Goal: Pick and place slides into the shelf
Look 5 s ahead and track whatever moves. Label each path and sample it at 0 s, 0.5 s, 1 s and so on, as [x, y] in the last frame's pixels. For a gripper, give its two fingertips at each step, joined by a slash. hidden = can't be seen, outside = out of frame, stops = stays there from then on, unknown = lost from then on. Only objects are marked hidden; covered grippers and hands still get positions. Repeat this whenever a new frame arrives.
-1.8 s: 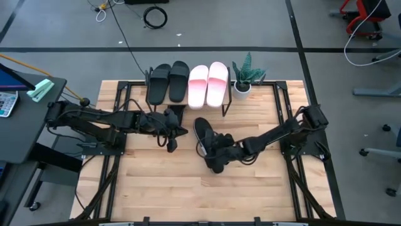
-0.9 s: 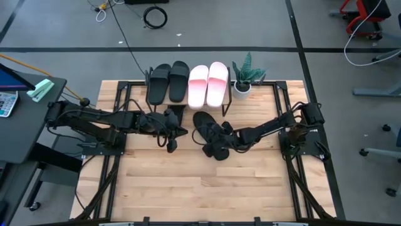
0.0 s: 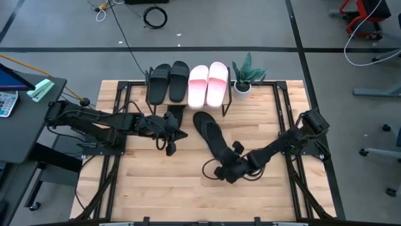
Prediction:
black flip-flop: [211, 136] [204, 130] [198, 122] [196, 119] [195, 117] [195, 112] [195, 110] [196, 109] stops
robot's left gripper: [188, 135]/[188, 136] [188, 135]/[188, 136] [188, 135]/[188, 136] [188, 135]/[188, 136] [188, 135]/[188, 136] [187, 138]/[187, 139] [187, 139]/[187, 140] [187, 139]/[187, 139] [187, 140]/[187, 140] [183, 139]/[183, 141] [156, 123]/[156, 124]
robot's right gripper: [217, 156]/[217, 156] [214, 151]/[214, 151] [205, 140]/[205, 140] [206, 138]/[206, 138] [195, 135]/[195, 135] [190, 127]/[190, 127] [187, 137]/[187, 137] [191, 127]/[191, 127] [191, 121]/[191, 121] [196, 142]/[196, 142] [232, 143]/[232, 143]

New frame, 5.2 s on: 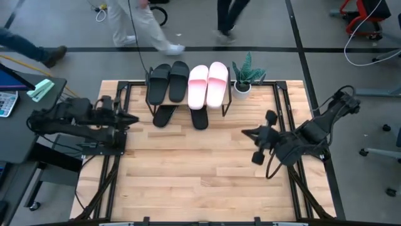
robot's left gripper: [141, 120]/[141, 121] [146, 130]/[146, 131] [144, 130]/[144, 131] [150, 129]/[150, 131] [151, 131]/[151, 131] [153, 132]/[152, 133] stops
robot's right gripper: [241, 133]/[241, 132] [241, 142]/[241, 141] [252, 136]/[252, 136] [254, 135]/[254, 135] stops

